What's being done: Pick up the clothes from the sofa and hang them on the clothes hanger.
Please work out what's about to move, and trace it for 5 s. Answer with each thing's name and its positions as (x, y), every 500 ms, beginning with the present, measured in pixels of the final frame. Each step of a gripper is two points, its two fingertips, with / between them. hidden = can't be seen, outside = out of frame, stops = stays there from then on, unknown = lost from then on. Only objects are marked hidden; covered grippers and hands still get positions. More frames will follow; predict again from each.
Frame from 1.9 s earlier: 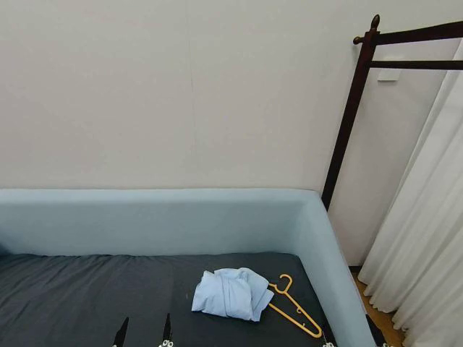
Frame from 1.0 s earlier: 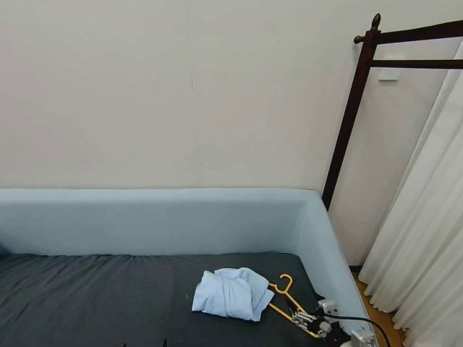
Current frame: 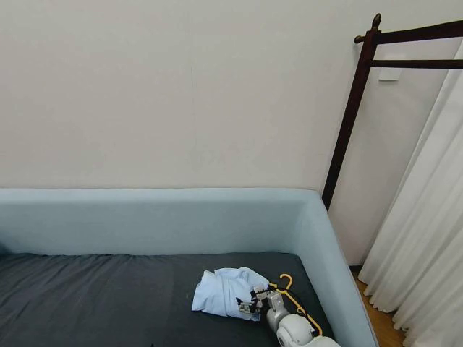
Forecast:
light blue shirt: (231, 293) (231, 293) (231, 290) (231, 280) (216, 260) (226, 236) (279, 234) (252, 277) (222, 300) (225, 298) (230, 302)
robot's left gripper: outside outside/(150, 345) outside/(150, 345) outside/(150, 342) outside/(151, 337) outside/(149, 336) (112, 342)/(149, 331) outside/(135, 341) outside outside outside
robot's right gripper: (256, 291)/(238, 299) (248, 292)/(240, 296) (243, 291)/(243, 291) (234, 256)/(234, 256) (228, 194)/(228, 194) (227, 148)/(227, 148) (304, 120)/(304, 120) (220, 209)/(220, 209) (181, 232)/(181, 232) (186, 244)/(182, 246) (210, 253)/(196, 264)

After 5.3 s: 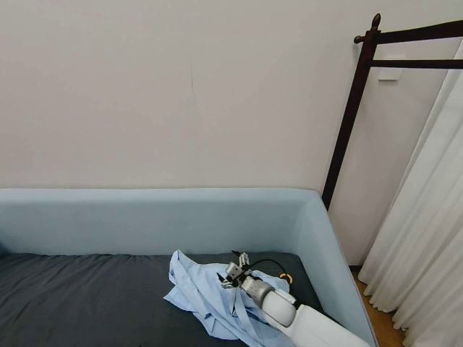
light blue shirt: (232, 302) (232, 302) (232, 302) (231, 302) (229, 300) (226, 299) (220, 296) (215, 294) stops
robot's left gripper: outside outside outside outside outside outside (150, 343)/(184, 336) (173, 325)/(199, 323) (201, 320)/(224, 319) (217, 321)/(238, 314) (221, 317)/(238, 312)
robot's right gripper: (233, 252)/(219, 272) (247, 275)/(249, 297) (244, 289)/(250, 309) (235, 294)/(239, 308) (236, 303)/(237, 306) (223, 281)/(223, 281) (208, 258)/(208, 258) (206, 244)/(206, 244) (207, 242)/(207, 243) (207, 245)/(206, 245) (208, 246)/(208, 247)

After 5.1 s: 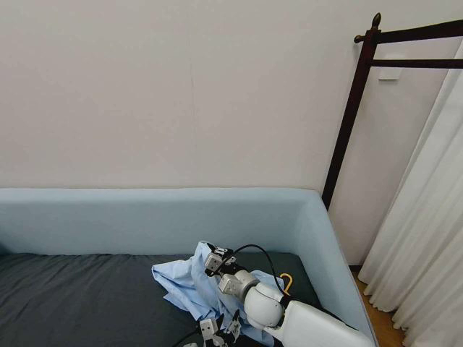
light blue shirt: (215, 293) (215, 295) (214, 283) (200, 260) (191, 215) (197, 191) (205, 187) (201, 235) (204, 261) (207, 288) (209, 304)
robot's left gripper: (223, 317)/(237, 312) (230, 316)/(232, 315) (214, 286)/(214, 286) (167, 217)/(167, 217) (148, 141)/(148, 141) (161, 130)/(161, 130) (135, 117)/(135, 117) (147, 142)/(148, 142) (151, 221)/(151, 221) (158, 258)/(158, 258) (168, 250)/(168, 250)
robot's right gripper: (208, 246)/(208, 246) (208, 250)/(208, 250) (215, 223)/(215, 223) (210, 183)/(210, 183) (223, 124)/(223, 124) (239, 112)/(238, 112) (245, 101)/(244, 101) (253, 127)/(253, 127) (220, 208)/(220, 209) (218, 240)/(218, 240) (229, 235)/(229, 235)

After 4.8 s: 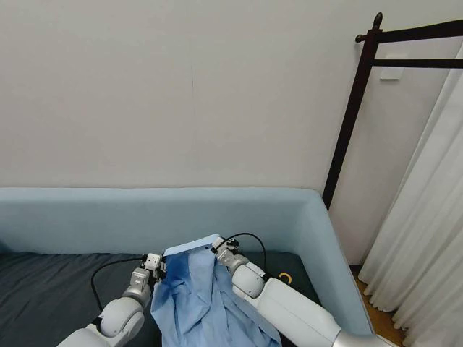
orange plastic hanger: (278, 300) (278, 300) (278, 300) (278, 300) (278, 297) (279, 294) (277, 292) (266, 293) (254, 294) (245, 286) (239, 263)
robot's left gripper: (163, 257)/(163, 257) (164, 251)/(164, 251) (178, 260)/(178, 260) (175, 260)/(175, 260) (171, 263)/(172, 263) (171, 264)/(171, 264) (170, 262)/(171, 262) (176, 255)/(176, 255) (187, 251)/(187, 251) (191, 253)/(191, 253) (197, 254)/(197, 254)
robot's right gripper: (224, 239)/(224, 239) (238, 242)/(235, 245) (275, 263)/(260, 271) (302, 291)/(283, 298) (300, 298)/(289, 302) (296, 303)/(295, 303) (300, 280)/(299, 281) (317, 271)/(316, 272) (279, 298)/(278, 299) (269, 291)/(268, 291) (262, 277)/(261, 278)

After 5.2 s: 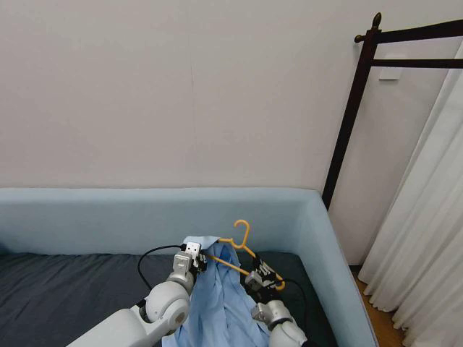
light blue shirt: (213, 303) (211, 297) (209, 291) (208, 287) (208, 288) (208, 288) (208, 287) (208, 286) (209, 286) (210, 287) (207, 293)
orange plastic hanger: (237, 254) (233, 244) (229, 234) (228, 227) (229, 228) (229, 230) (233, 227) (231, 226) (234, 227) (231, 223) (219, 236)
robot's left gripper: (201, 250)/(201, 250) (211, 229)/(211, 229) (210, 238)/(210, 238) (198, 237)/(209, 241) (157, 213)/(177, 227) (183, 200)/(193, 218) (202, 209)/(206, 225) (211, 224)/(212, 232) (214, 226)/(214, 227) (214, 226)/(214, 227) (200, 240)/(200, 241)
robot's right gripper: (256, 257)/(255, 257) (247, 236)/(246, 237) (251, 227)/(250, 228) (247, 226)/(246, 227) (247, 226)/(247, 227) (249, 226)/(248, 227) (252, 224)/(252, 224) (251, 223)/(251, 223) (251, 225)/(251, 226) (247, 229)/(241, 236) (267, 265)/(251, 283)

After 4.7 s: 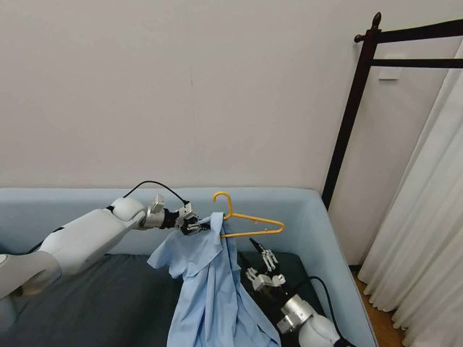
light blue shirt: (211, 287) (205, 297) (198, 303) (188, 305) (185, 306) (184, 307) stops
orange plastic hanger: (229, 220) (212, 246) (190, 260) (183, 263) (180, 266) stops
robot's left gripper: (212, 226)/(212, 227) (194, 250)/(194, 251) (170, 266)/(170, 267) (163, 269)/(163, 270) (161, 272)/(161, 272) stops
robot's right gripper: (253, 241)/(242, 253) (267, 270)/(250, 288) (259, 270)/(243, 287) (246, 277)/(230, 292) (245, 278)/(230, 287) (236, 282)/(227, 287) (229, 290)/(229, 290) (232, 288)/(232, 288) (238, 284)/(238, 284) (237, 283)/(227, 286) (235, 280)/(225, 283)

